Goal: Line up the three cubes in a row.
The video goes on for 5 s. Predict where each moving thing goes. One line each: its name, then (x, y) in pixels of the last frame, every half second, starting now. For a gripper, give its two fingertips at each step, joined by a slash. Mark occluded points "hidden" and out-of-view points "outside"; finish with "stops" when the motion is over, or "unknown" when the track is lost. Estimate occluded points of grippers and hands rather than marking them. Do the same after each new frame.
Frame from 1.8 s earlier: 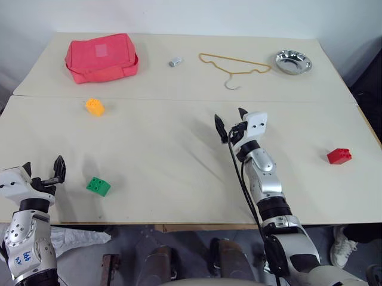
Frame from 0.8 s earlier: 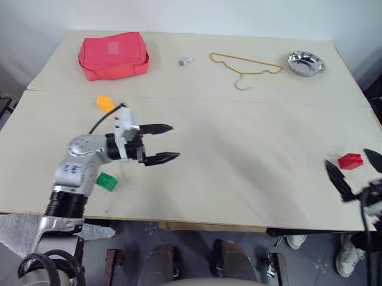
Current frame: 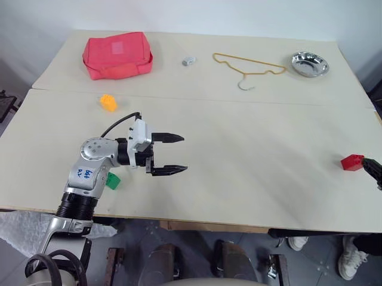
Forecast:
red toy block: (353, 163) (356, 162) (295, 150) (234, 139) (232, 145) (229, 149) (231, 149) (233, 150) (236, 150) stops
green toy block: (110, 180) (110, 180) (109, 181) (108, 181) (103, 183) (100, 185) (103, 184) (106, 182) (132, 158) (170, 145) (184, 147)
yellow toy block: (108, 102) (108, 102) (107, 102) (106, 102) (100, 104) (97, 105) (99, 105) (102, 104) (106, 103) stops
left gripper: (184, 139)/(188, 167) (186, 144)/(189, 173) (178, 140)/(184, 168) (171, 136)/(178, 163) (142, 126)/(153, 152) (79, 149)/(97, 170) (73, 182)/(93, 198) (99, 180)/(117, 192) (130, 154)/(140, 166) (171, 141)/(173, 154) (161, 148)/(166, 158)
right gripper: (362, 159)/(381, 149) (338, 158)/(362, 156) (283, 152)/(296, 143) (228, 146)/(231, 130) (229, 150)/(227, 128) (229, 166)/(225, 136) (239, 181)/(236, 149) (243, 184)/(242, 153) (253, 179)/(257, 150) (262, 172)/(273, 145) (256, 173)/(269, 146)

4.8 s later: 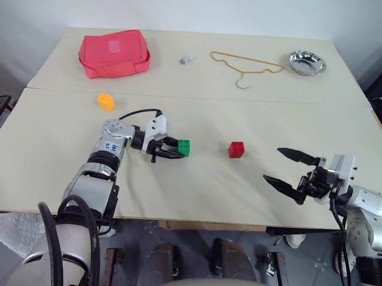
green toy block: (184, 148) (183, 147) (183, 146) (182, 145) (180, 145) (179, 145) stops
left gripper: (186, 144)/(185, 157) (125, 153)/(137, 161) (63, 163)/(90, 165) (44, 149)/(78, 147) (78, 102)/(108, 102) (83, 100)/(109, 104) (96, 106)/(112, 111) (96, 103)/(115, 104) (95, 99)/(117, 99) (97, 97)/(114, 97) (99, 96)/(112, 96)
right gripper: (263, 175)/(276, 149) (246, 171)/(257, 142) (230, 166)/(238, 135) (223, 165)/(229, 134) (224, 166)/(233, 136) (224, 166)/(234, 137) (223, 167)/(234, 138) (224, 170)/(235, 141) (224, 170)/(235, 141) (223, 168)/(234, 140) (223, 165)/(233, 138)

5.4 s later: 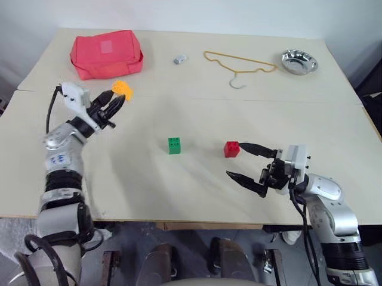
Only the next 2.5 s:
yellow toy block: (122, 91) (139, 142) (143, 145) (141, 145) stops
left gripper: (113, 91)/(125, 95) (134, 136)/(137, 148) (138, 138)/(140, 150) (137, 135)/(141, 157) (131, 130)/(136, 154) (107, 151)/(112, 177)
right gripper: (226, 171)/(238, 144) (235, 176)/(245, 148) (241, 181)/(251, 151) (239, 178)/(249, 148) (240, 181)/(249, 151) (258, 189)/(263, 158)

